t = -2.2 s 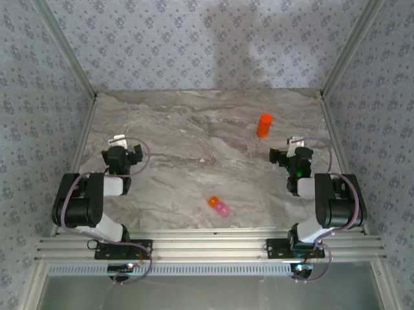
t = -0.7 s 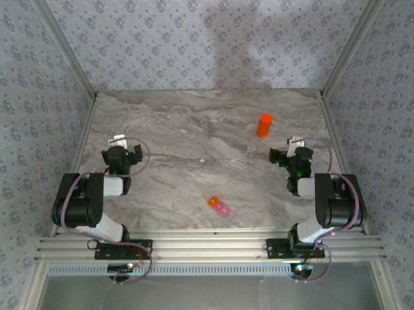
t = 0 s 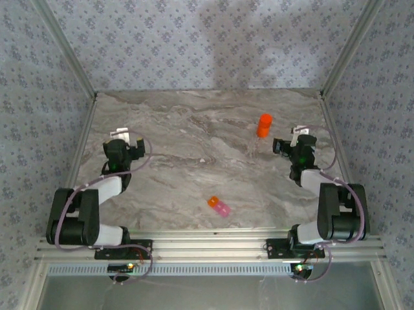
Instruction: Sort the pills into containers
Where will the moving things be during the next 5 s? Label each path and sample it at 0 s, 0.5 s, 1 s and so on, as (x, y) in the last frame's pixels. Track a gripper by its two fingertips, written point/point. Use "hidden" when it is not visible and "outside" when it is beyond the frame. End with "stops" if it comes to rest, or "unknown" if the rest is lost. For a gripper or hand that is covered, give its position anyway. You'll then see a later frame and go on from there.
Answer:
pink and orange pill organizer: (219, 207) (219, 207) (219, 207) (219, 207) (219, 207) (221, 201) (228, 192) (231, 187) stops
robot's left gripper: (114, 142)/(137, 140) (121, 138)/(145, 135) (124, 141)/(149, 134) (131, 154)/(155, 146) (136, 153)/(159, 144) (138, 153)/(160, 145) (137, 158)/(160, 150) (140, 159)/(162, 151) (145, 161)/(166, 153) stops
robot's right gripper: (279, 139)/(301, 141) (290, 136)/(307, 148) (255, 152)/(271, 157) (228, 187)/(245, 182) (216, 207)/(232, 195) (219, 209)/(233, 198) (224, 193)/(238, 186) (223, 187)/(238, 181) (225, 194)/(240, 188) (220, 195)/(231, 189) (222, 193)/(232, 188)

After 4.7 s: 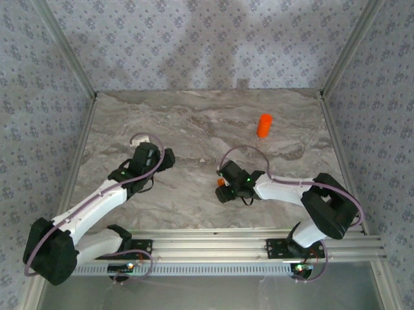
pink and orange pill organizer: (228, 187) (229, 187) (228, 187) (229, 186) (228, 171) (225, 161) (222, 156) (221, 154) (221, 154) (221, 154) (219, 159)
robot's left gripper: (147, 160)/(168, 153) (148, 161)/(169, 154) (149, 162)/(170, 154) (151, 160)/(171, 150) (161, 155)/(181, 147) (187, 145)/(203, 138) (201, 143)/(213, 135) (206, 145)/(217, 137) (208, 146)/(220, 138) (210, 145)/(221, 138) (214, 146)/(225, 138)
robot's right gripper: (221, 194)/(232, 188) (223, 193)/(232, 188) (222, 194)/(232, 188) (224, 192)/(232, 188) (222, 178)/(229, 175) (218, 165)/(225, 162) (214, 160)/(220, 158) (212, 158)/(218, 156) stops

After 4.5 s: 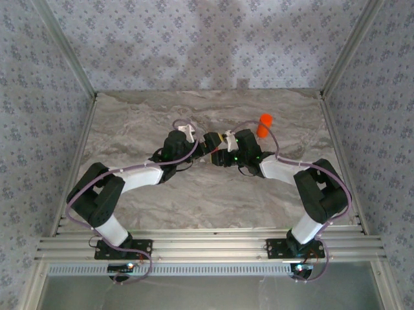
pink and orange pill organizer: (221, 154) (219, 159) (217, 164) (215, 169) (213, 172) (218, 170) stops
robot's left gripper: (210, 145)/(221, 138) (214, 146)/(225, 138) (194, 140)/(208, 132) (176, 148)/(193, 141) (175, 150)/(192, 142) (175, 150)/(192, 143) (172, 152)/(192, 148) (175, 154)/(197, 159) (186, 158)/(205, 168) (196, 161)/(214, 173) (196, 165)/(213, 177)
robot's right gripper: (211, 157)/(217, 156) (211, 158)/(217, 157) (214, 166)/(221, 164) (209, 176)/(215, 172) (207, 182)/(216, 175) (222, 176)/(232, 172) (231, 169)/(243, 167) (223, 162)/(235, 160) (220, 167)/(232, 164) stops

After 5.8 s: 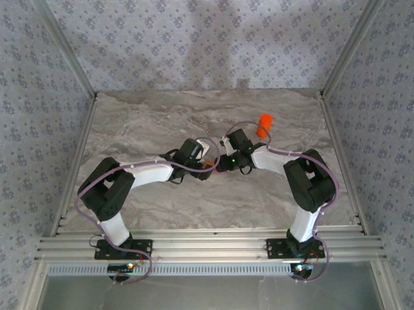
orange pill bottle: (264, 125) (264, 125) (264, 125) (264, 125) (264, 125) (264, 125) (264, 125) (264, 125) (264, 125) (264, 125) (254, 125)
robot's left gripper: (190, 158)/(208, 168) (190, 147)/(209, 156) (192, 146)/(210, 153) (190, 144)/(210, 150) (181, 123)/(204, 125) (173, 119)/(196, 119) (173, 121)/(195, 120) (180, 118)/(201, 117) (181, 119)/(201, 118) (182, 119)/(202, 118) (181, 125)/(201, 126)
robot's right gripper: (218, 166)/(228, 164) (218, 166)/(228, 164) (217, 166)/(228, 164) (217, 166)/(228, 164) (226, 150)/(239, 149) (253, 135)/(267, 137) (264, 120)/(279, 124) (261, 116)/(277, 120) (259, 120)/(274, 123) (260, 119)/(270, 121) (253, 120)/(263, 121)

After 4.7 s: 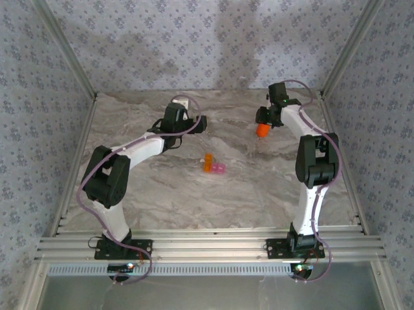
orange pill bottle: (263, 125) (248, 125) (239, 118) (225, 123) (214, 128) (210, 131) (209, 132) (208, 132) (208, 132) (208, 129) (210, 124)
robot's left gripper: (183, 120)/(203, 119) (182, 124)/(202, 127) (190, 135)/(206, 146) (197, 129)/(211, 143) (201, 129)/(213, 143) (203, 132)/(212, 143) (204, 134)/(211, 144) (205, 135)/(211, 143) (204, 135)/(211, 143) (204, 132)/(211, 140) (206, 128)/(213, 135)
robot's right gripper: (260, 119)/(270, 121) (245, 119)/(255, 120) (237, 111)/(246, 113) (226, 114)/(234, 115) (212, 120)/(221, 121) (208, 125)/(217, 125) (206, 126)/(214, 127) (205, 126)/(213, 127) (205, 126)/(213, 127) (207, 119)/(217, 122) (224, 114)/(236, 119)

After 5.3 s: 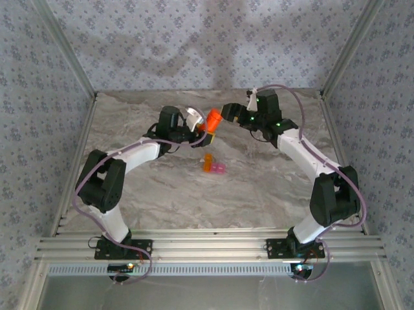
robot's right gripper: (222, 111)/(235, 117) (215, 108)/(227, 114) (211, 113)/(218, 117) (211, 113)/(215, 113) (218, 106)/(227, 109) (214, 109)/(226, 115) (212, 113)/(222, 118) (212, 113)/(218, 116) (212, 111)/(221, 112) (225, 106)/(236, 113) (213, 111)/(224, 118)

